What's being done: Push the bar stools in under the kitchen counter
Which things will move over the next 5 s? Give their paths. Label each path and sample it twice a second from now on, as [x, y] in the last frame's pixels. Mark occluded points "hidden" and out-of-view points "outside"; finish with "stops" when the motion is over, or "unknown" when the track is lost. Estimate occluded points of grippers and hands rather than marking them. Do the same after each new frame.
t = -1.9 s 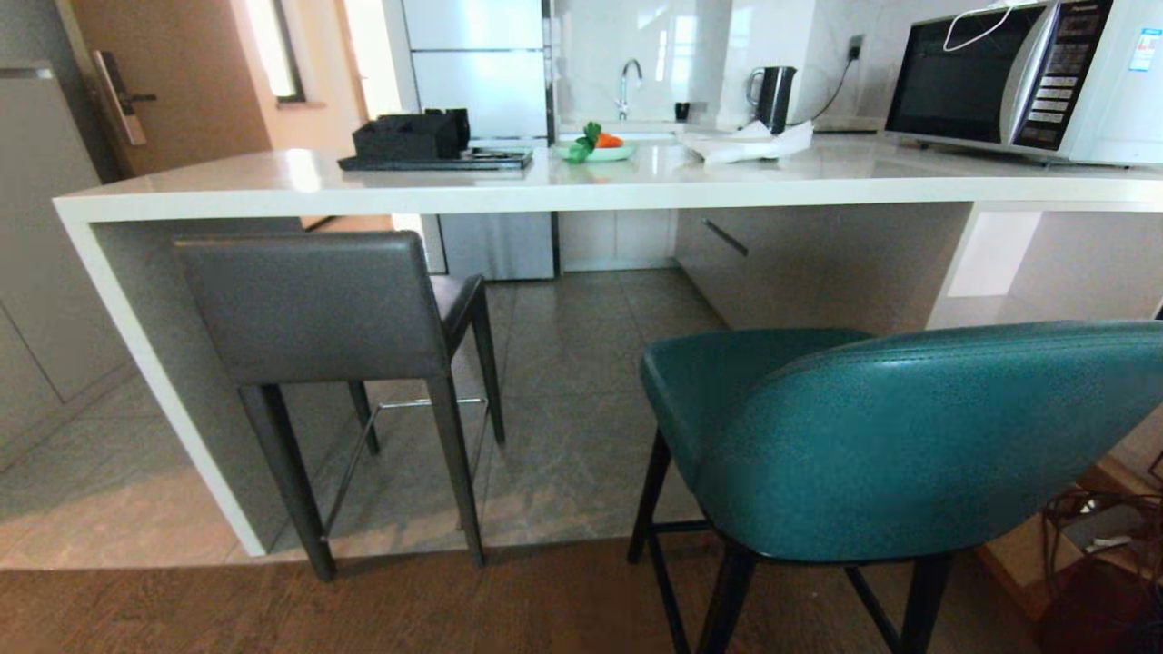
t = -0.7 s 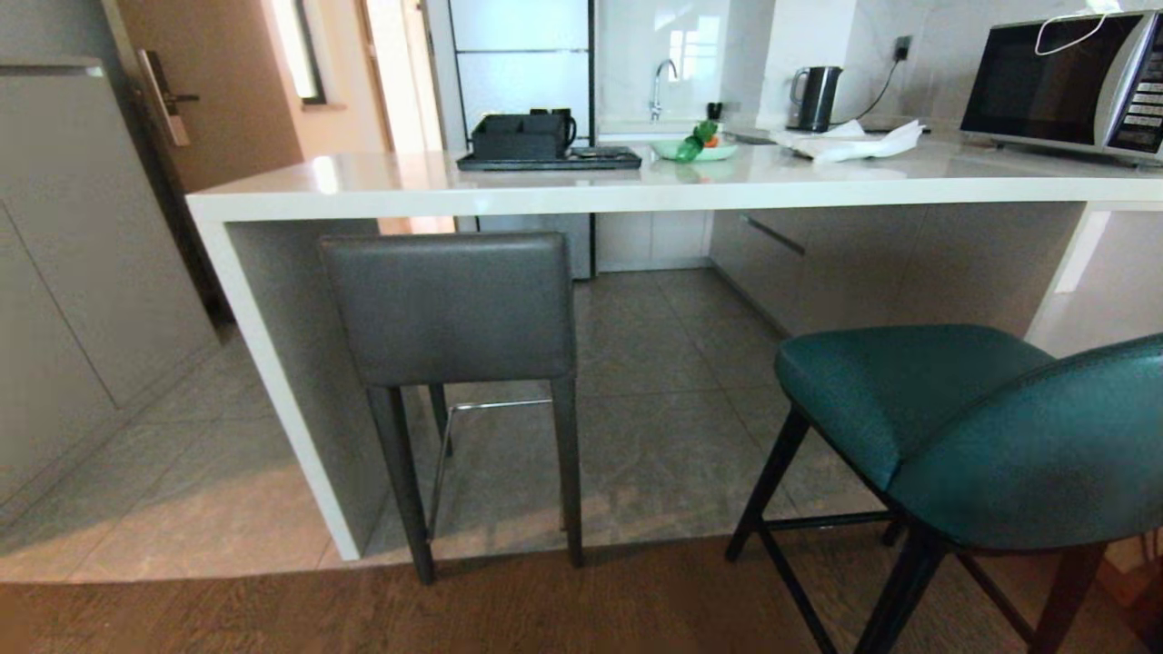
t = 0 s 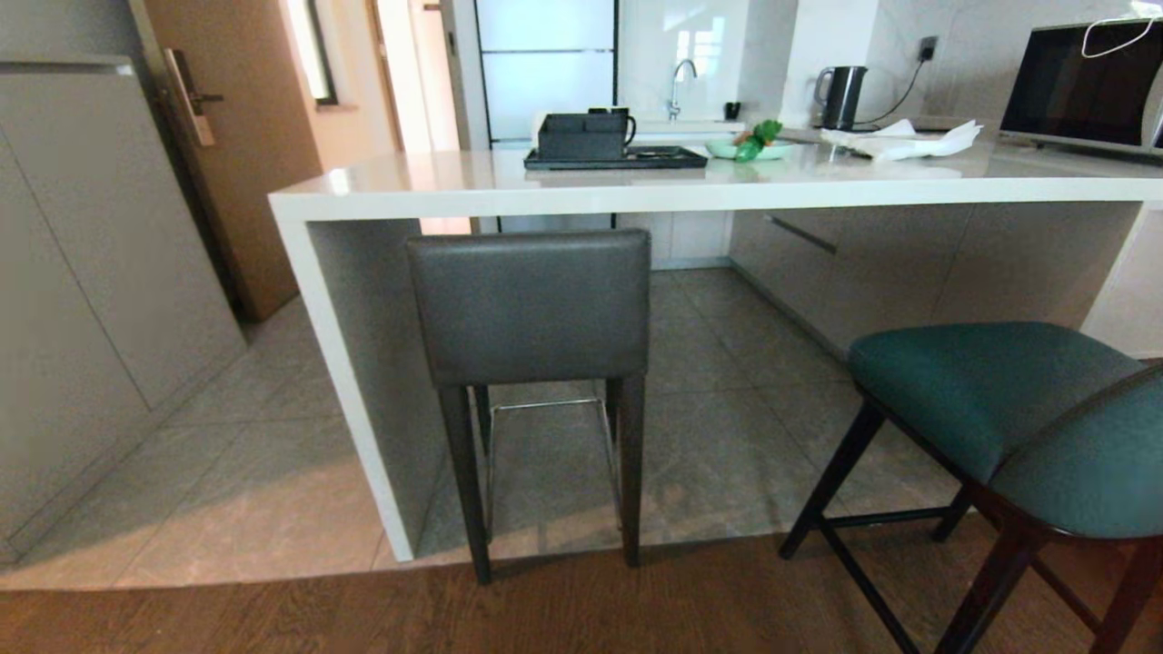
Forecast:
gray leather bar stool: [534, 372] [582, 374] [581, 380] [584, 411] [589, 445] [590, 457] [591, 469] [592, 480] stops
teal padded bar stool: [1009, 465] [1027, 463] [1030, 467] [1055, 489] [1076, 520] [1084, 533] [1093, 546] [1101, 558] stops
robot's left gripper: outside outside outside outside outside outside outside outside [173, 505] [323, 478] [348, 449]
robot's right gripper: outside outside outside outside outside outside outside outside outside [1041, 448] [958, 397]

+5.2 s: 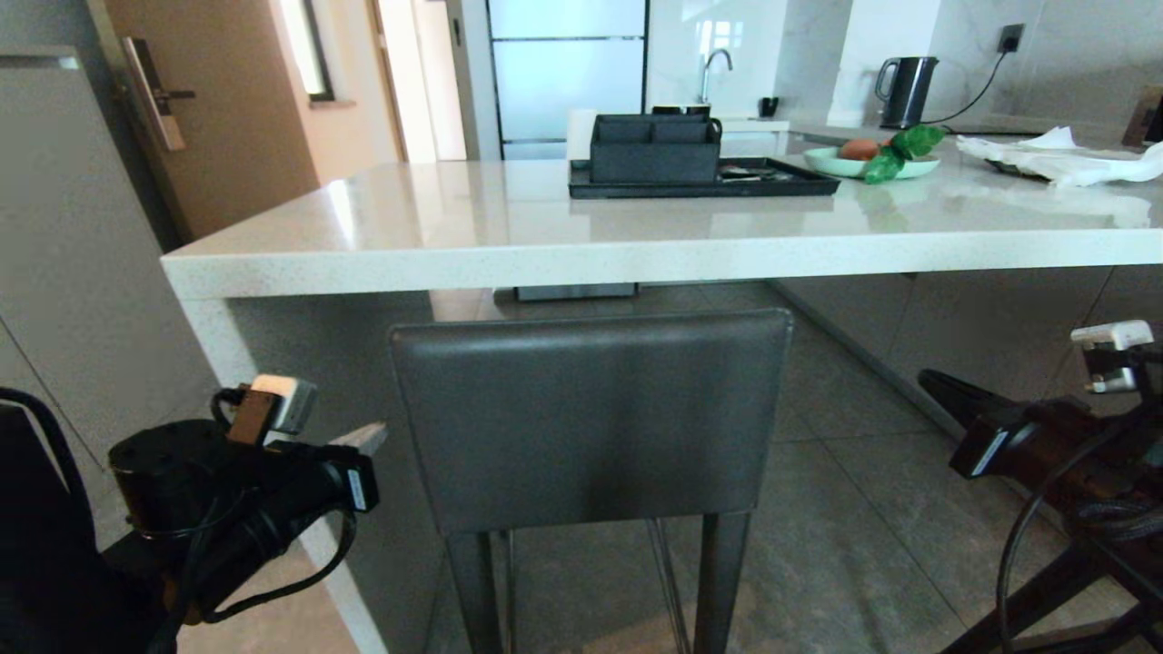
gray leather bar stool: [592, 480] [592, 480] [591, 480] [587, 480] [573, 481] [569, 487] stops
teal padded bar stool: [1101, 558] [1101, 558] [1101, 558] [1101, 558] [1101, 558] [1101, 558] [1101, 558] [1079, 525] [1057, 497] [1036, 472] [1018, 454]
robot's left gripper: [360, 435] [389, 424] [394, 411] [397, 407] [397, 412] [400, 431] [402, 443] stops
robot's right gripper: [941, 387] [887, 374] [827, 369] [784, 368] [736, 384] [742, 387] stops

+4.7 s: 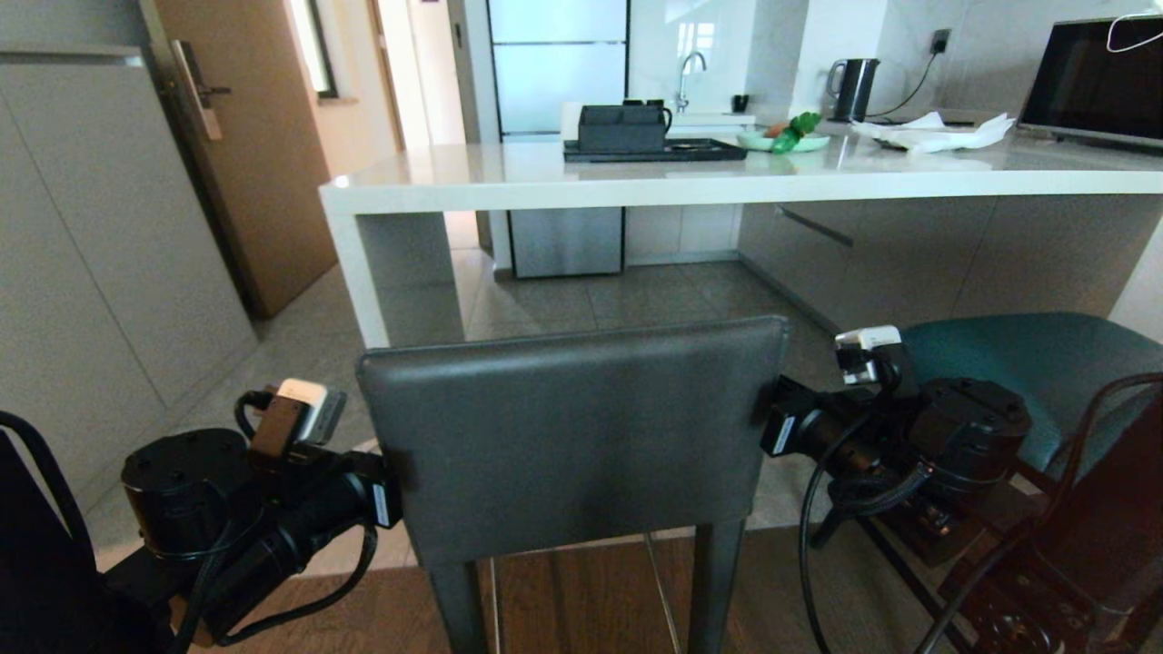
robot's left gripper: [407, 443] [408, 444] [407, 445] [405, 442] [373, 429] [303, 444] [213, 431] [80, 452] outside outside outside
robot's right gripper: [748, 388] [750, 388] [752, 391] [750, 395] [775, 371] [855, 365] [966, 374] [1161, 418] outside stops

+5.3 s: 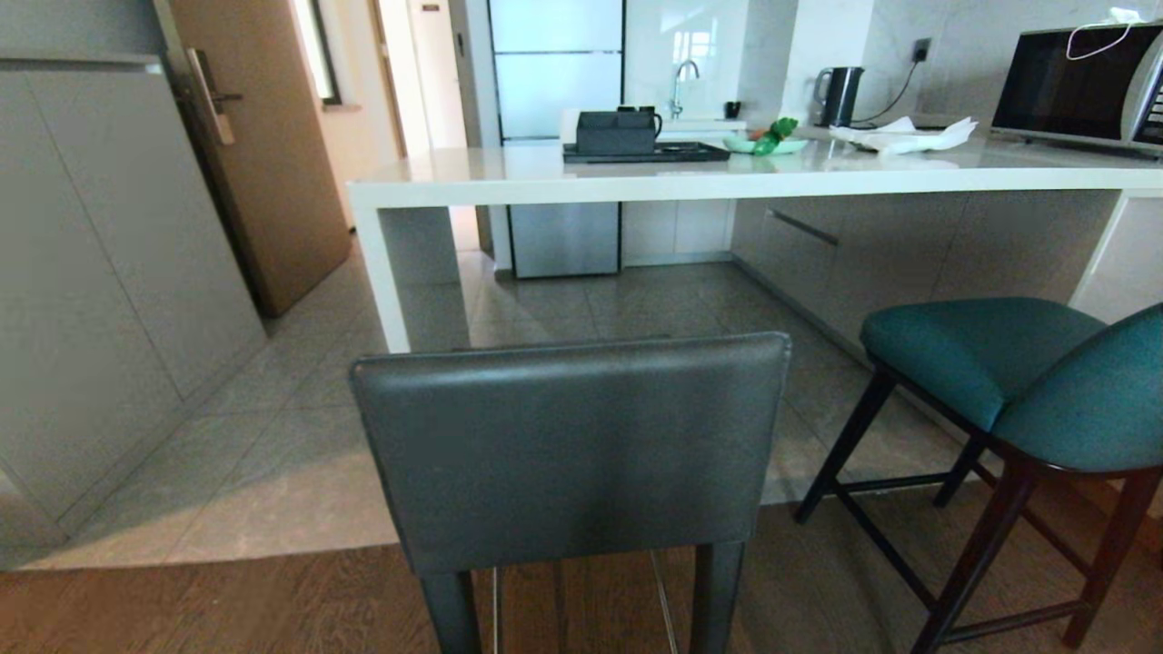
gray leather bar stool: [574, 500] [574, 500] [574, 500] [505, 500] [425, 500] [343, 499] [283, 498] [282, 498] [282, 498] [253, 516] [249, 521]
teal padded bar stool: [1009, 447] [1009, 447] [1009, 447] [992, 441] [972, 436] [940, 432] [912, 431] [911, 432] [910, 434] [928, 462] [932, 469]

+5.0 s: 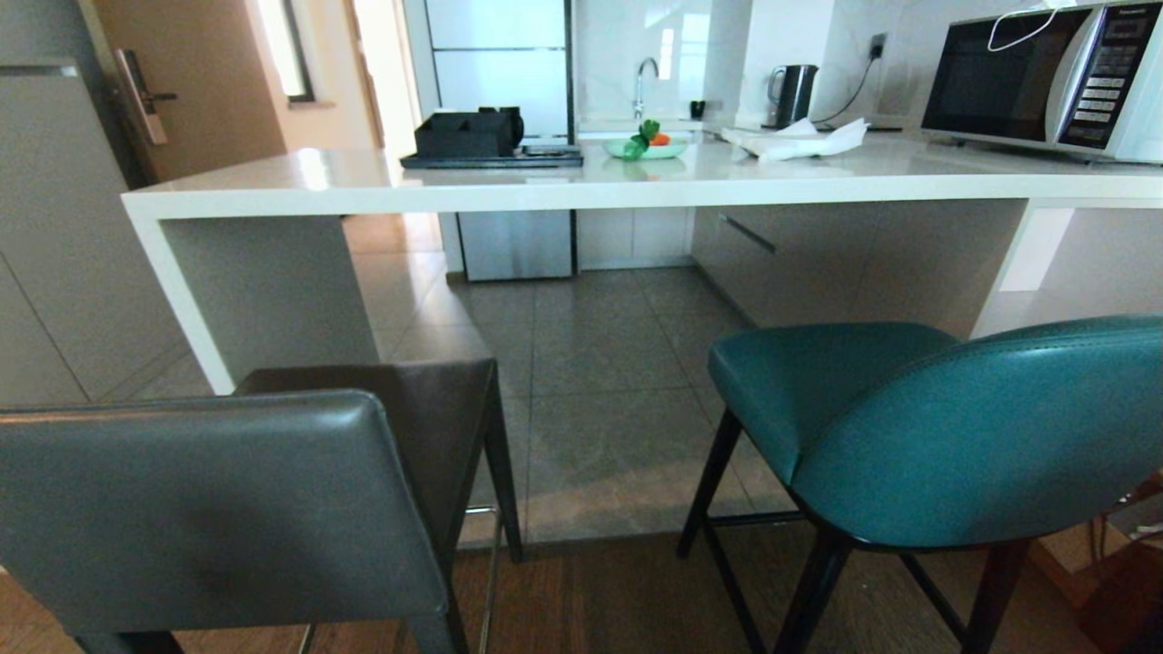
gray leather bar stool: [249, 521] [231, 521] [200, 512] [177, 508] [152, 503] [134, 502] stops
teal padded bar stool: [932, 469] [911, 469] [865, 467] [788, 467] [702, 467] [623, 468] [611, 467] stops
robot's left gripper: outside outside outside outside outside outside outside outside [61, 510] [269, 362] [357, 377]
robot's right gripper: outside outside outside outside outside outside outside outside outside [972, 353] [857, 340]

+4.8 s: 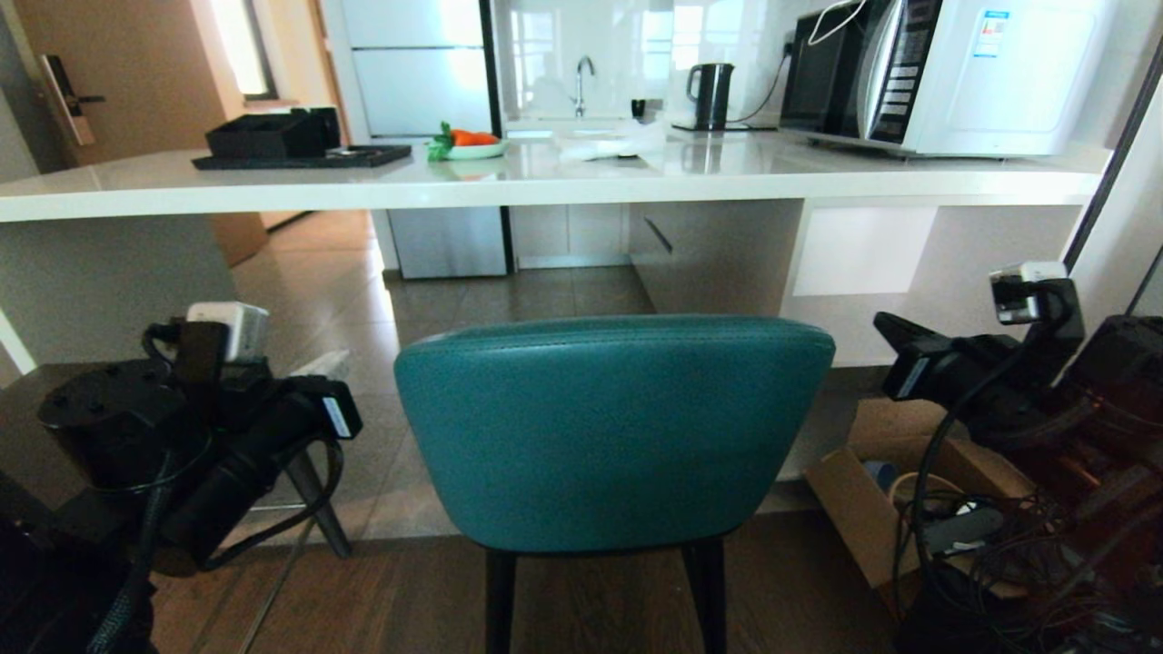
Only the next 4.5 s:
teal padded bar stool: [611, 467] [611, 467] [608, 467] [606, 468] [603, 468] [598, 460] [608, 451] [621, 444] [613, 434] [605, 424]
robot's left gripper: [327, 363] [382, 390] [410, 398] [416, 404] [416, 409] [418, 414] [427, 410] [442, 376] [421, 361] [424, 344]
robot's right gripper: [892, 326] [830, 364] [779, 383] [776, 385] [776, 382] [760, 347] [769, 349] [789, 362] [776, 359] [758, 349]

